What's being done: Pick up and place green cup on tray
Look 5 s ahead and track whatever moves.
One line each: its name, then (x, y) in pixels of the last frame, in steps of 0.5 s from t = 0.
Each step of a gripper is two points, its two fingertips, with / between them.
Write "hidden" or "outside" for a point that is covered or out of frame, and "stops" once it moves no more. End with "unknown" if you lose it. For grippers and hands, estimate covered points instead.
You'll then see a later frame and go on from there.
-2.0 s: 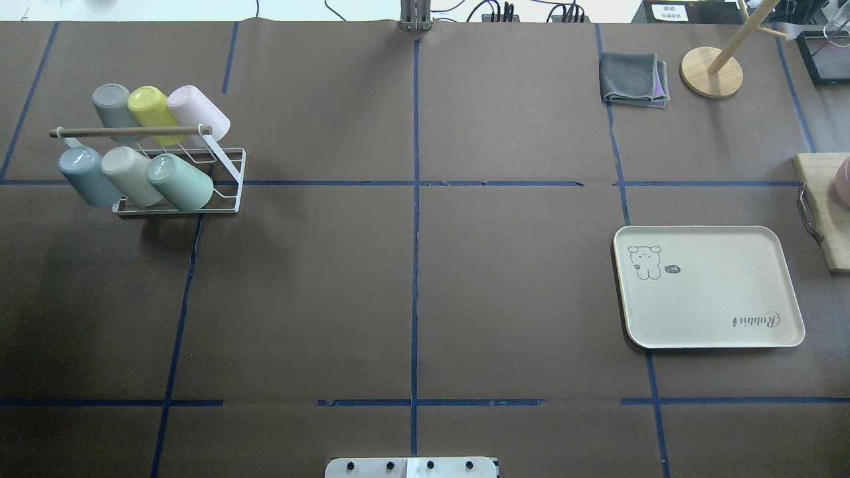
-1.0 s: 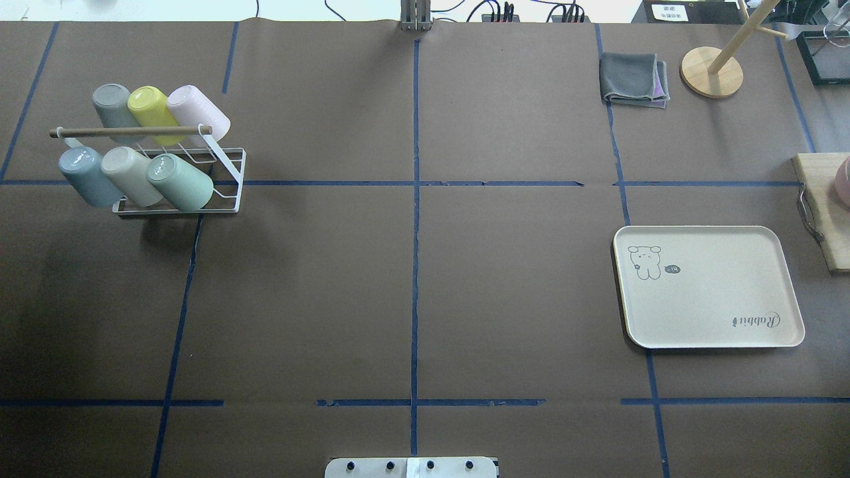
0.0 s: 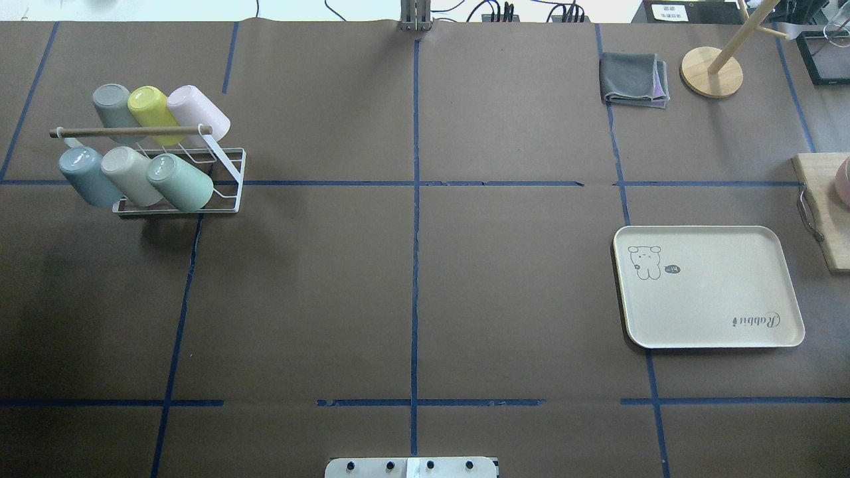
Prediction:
cream rectangular tray: (708, 287) (708, 287) (708, 287) (708, 287) (708, 287) (708, 287) (708, 287) (708, 287) (707, 285) (699, 278) (679, 267)
robot's right gripper: outside outside outside (824, 237)/outside (788, 268)/(837, 274) (771, 284)/(819, 289) (763, 283)/(809, 288) (767, 285)/(794, 288) (778, 287)/(784, 288) (775, 282)/(778, 282) (765, 266)/(768, 266)

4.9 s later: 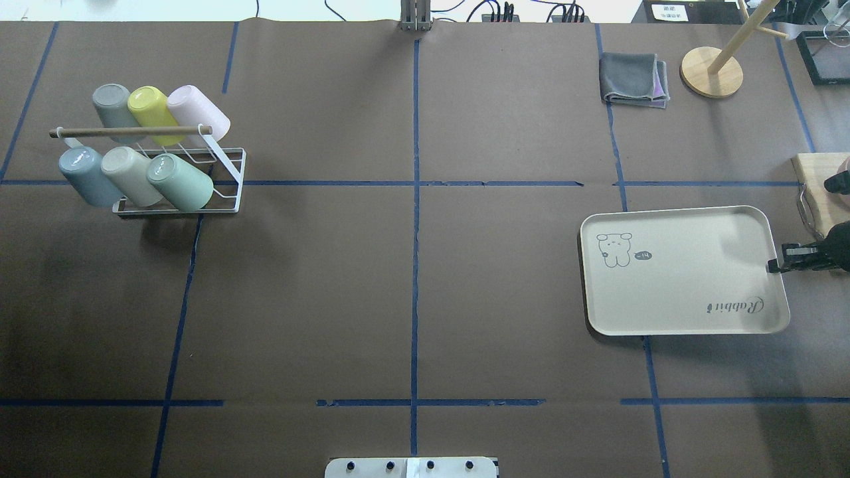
cream rectangular tray: (684, 271) (649, 244) (573, 237) (493, 235) (444, 233) (423, 238) (415, 251) (413, 259) stops
robot's right gripper: (767, 268)/(769, 268) (737, 246)/(739, 246) (671, 230)/(673, 230) (572, 237)/(575, 237) (519, 234)/(521, 235) (504, 246)/(507, 247) (497, 256)/(499, 257) (494, 263)/(500, 265) (479, 256)/(517, 264) (485, 236)/(530, 248) (510, 210)/(559, 226)

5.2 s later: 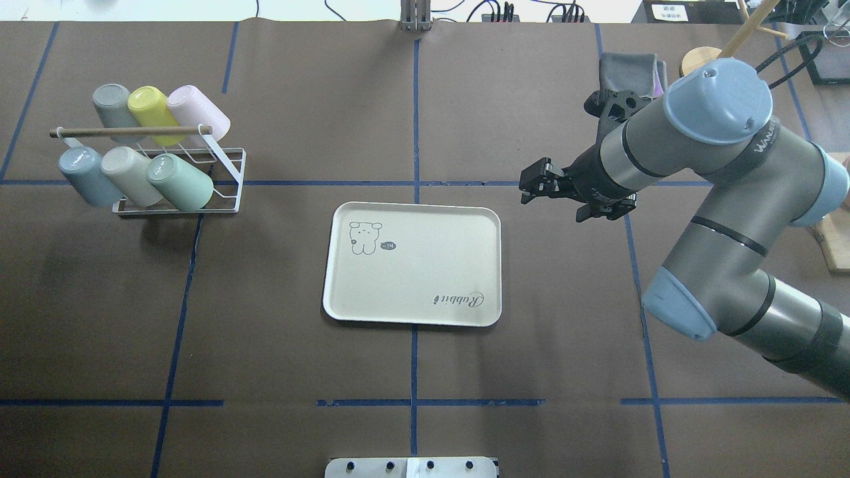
robot's left gripper: outside outside/(3, 131) outside/(15, 137) (69, 106)/(79, 171) (135, 153)/(111, 207) (183, 165)/(139, 206) (207, 177)/(159, 211) (211, 186)/(163, 217) (206, 175)/(158, 206) stops
robot's right gripper: (525, 199)/(575, 215) (579, 184)/(635, 192) (640, 183)/(698, 182) (727, 185)/(786, 174) (781, 188)/(838, 177) (787, 188)/(843, 177) stops

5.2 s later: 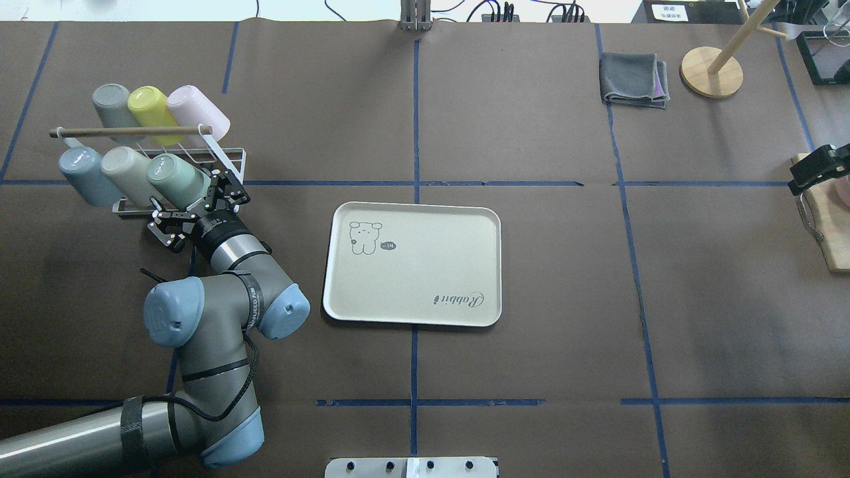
green cup: (181, 182) (181, 182) (180, 182) (180, 181) (179, 180) (178, 178) (176, 174) (175, 169) (174, 166) (170, 162) (164, 154)
robot's left gripper: (203, 171)/(158, 201) (200, 164)/(156, 196) (202, 165)/(159, 196) (199, 164)/(157, 194) (193, 161)/(156, 188) (188, 159)/(156, 183) (186, 154)/(155, 176) (186, 149)/(154, 171) (187, 147)/(154, 168) (183, 144)/(150, 166) (179, 138)/(144, 161)

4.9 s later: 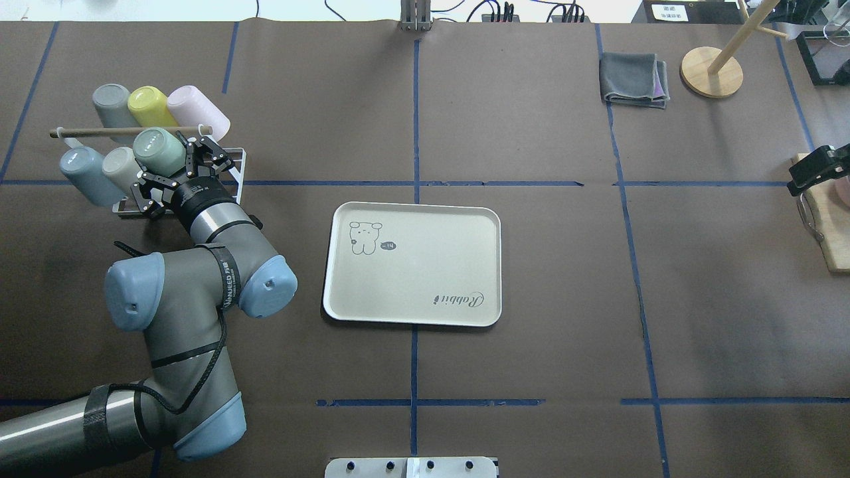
green cup: (165, 157) (162, 140) (159, 123) (180, 120) (215, 123) (246, 121) (300, 122) (337, 149) (360, 172) (368, 180) (375, 189)
robot's left gripper: (179, 139)/(144, 162) (175, 120)/(138, 144) (168, 95)/(132, 124) (191, 99)/(173, 138) (210, 102)/(220, 146) (239, 114)/(269, 150) (285, 117)/(322, 142) (323, 145)/(358, 164) (353, 171)/(386, 190) (374, 177)/(405, 195) (372, 184)/(402, 200)

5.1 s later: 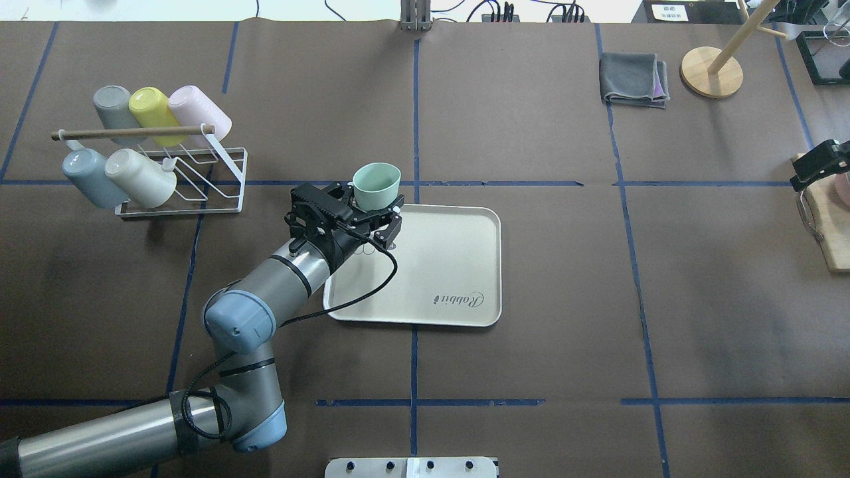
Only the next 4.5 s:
green cup: (376, 190) (387, 211) (396, 223) (403, 229) (407, 230) (410, 230) (411, 230) (412, 231) (412, 235) (412, 239)
robot's left gripper: (374, 186)/(404, 203) (386, 208)/(417, 224) (385, 216)/(416, 232) (396, 222)/(427, 238) (401, 222)/(432, 238) stops

